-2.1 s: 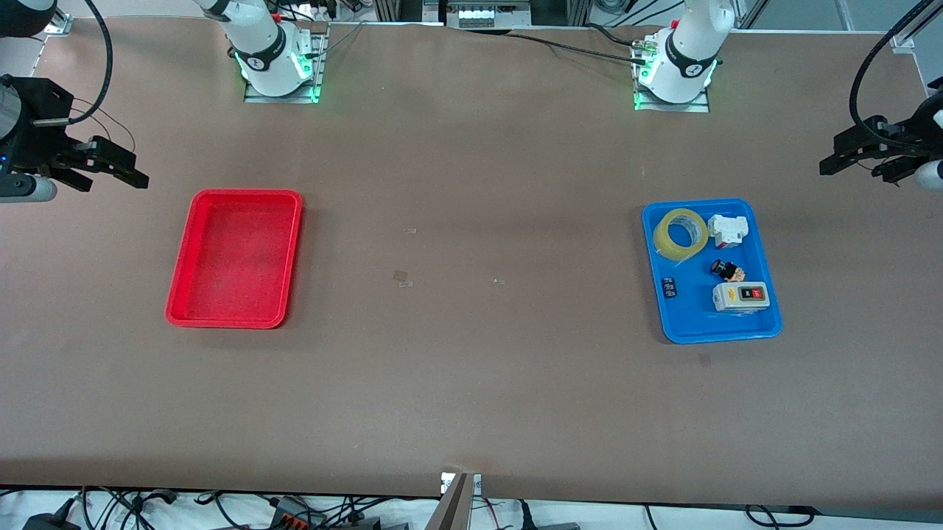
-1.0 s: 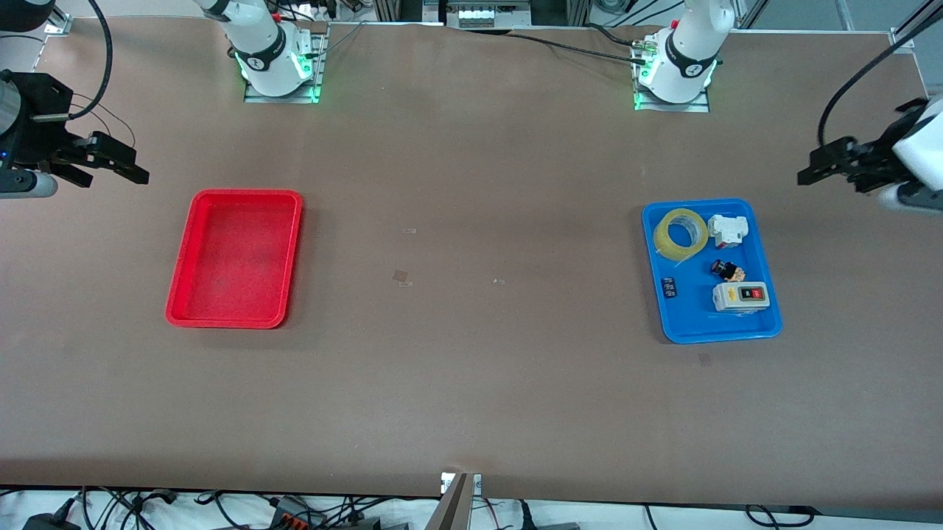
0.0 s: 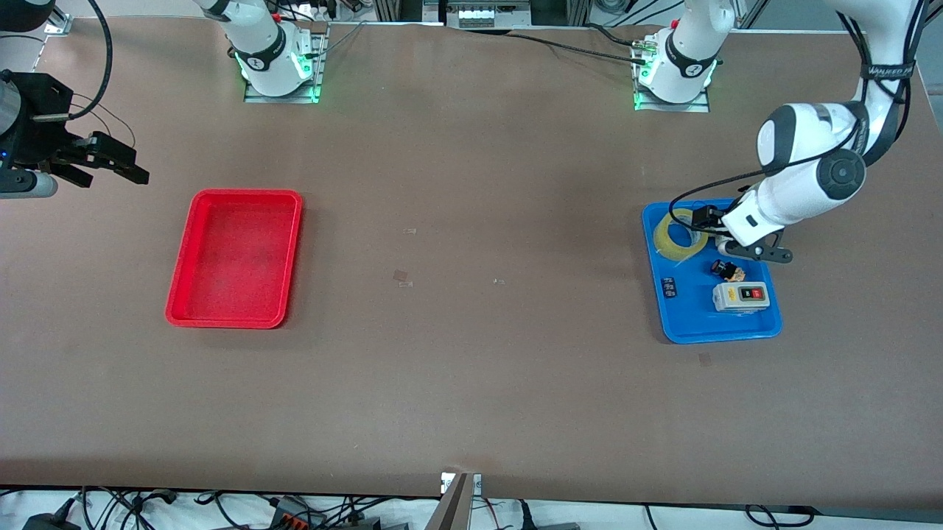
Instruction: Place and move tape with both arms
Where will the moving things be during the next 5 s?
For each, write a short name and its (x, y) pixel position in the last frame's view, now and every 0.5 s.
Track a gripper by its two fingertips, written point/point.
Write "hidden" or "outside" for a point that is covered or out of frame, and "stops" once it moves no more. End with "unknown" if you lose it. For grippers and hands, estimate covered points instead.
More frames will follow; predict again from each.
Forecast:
yellow tape roll: (679, 234) (679, 234) (683, 233) (692, 230) (618, 236) (532, 242) (468, 248) (450, 255) stops
robot's left gripper: (697, 225)/(737, 232) (684, 233)/(720, 240) (695, 236)/(703, 238) (715, 232)/(724, 233) (641, 233)/(650, 233) (550, 237)/(559, 236) (472, 240)/(480, 239) (464, 250)/(472, 248) (451, 253)/(488, 246) (514, 246)/(556, 232) (642, 247)/(687, 230)
robot's right gripper: (85, 179)/(139, 177) (85, 179)/(139, 177) (85, 179)/(139, 177) (85, 179)/(139, 177) (83, 180)/(137, 179) (103, 191)/(154, 190) (107, 193)/(157, 192) (112, 200)/(162, 199) (118, 212)/(167, 208) (208, 236)/(254, 224) (348, 252)/(389, 241)

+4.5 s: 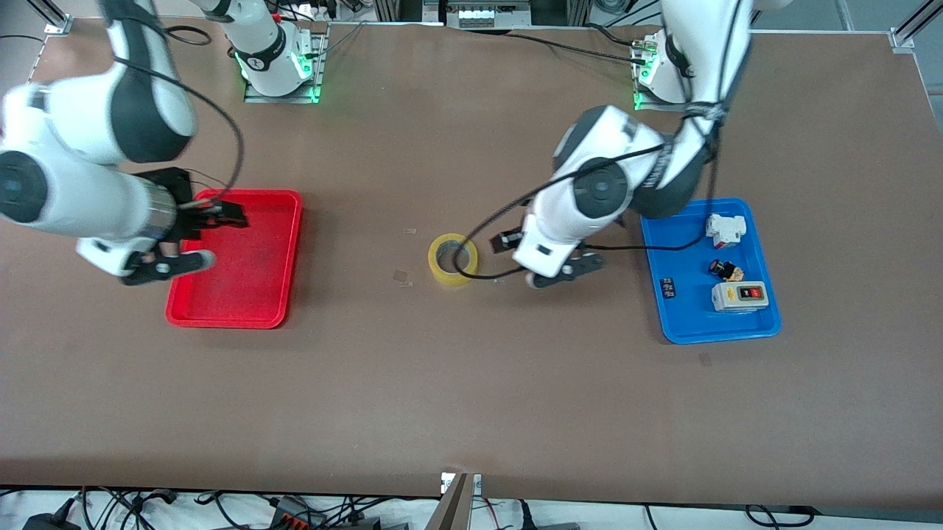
yellow tape roll: (452, 259) (452, 259) (452, 259) (452, 259) (451, 262) (403, 274) (310, 268) (246, 258) stops
robot's left gripper: (504, 246)/(546, 233) (630, 247)/(675, 230) (753, 214)/(804, 204) (785, 191)/(844, 194) (801, 186)/(863, 197) (803, 156)/(863, 166) (808, 163)/(869, 168) (811, 173)/(873, 178) (817, 179)/(880, 183) (811, 188)/(872, 193) (812, 190)/(873, 194)
robot's right gripper: (197, 234)/(243, 223) (335, 251)/(376, 239) (409, 254)/(448, 248) (414, 269)/(453, 266) (425, 269)/(445, 268) (405, 275)/(415, 275) (266, 270)/(275, 271) (210, 252)/(218, 254) (217, 255)/(225, 256) (205, 256)/(232, 259) (132, 240)/(180, 244)

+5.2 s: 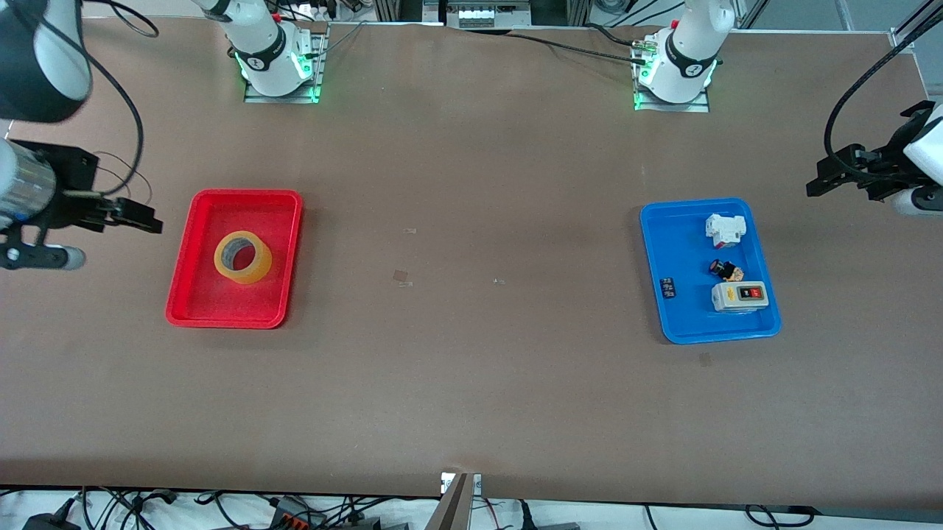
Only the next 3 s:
robot's right gripper: (101, 225)/(155, 228) (80, 241)/(137, 245) (71, 256)/(125, 258) (77, 238)/(131, 239) (78, 201)/(132, 202) (81, 195)/(134, 195) (77, 193)/(132, 193)

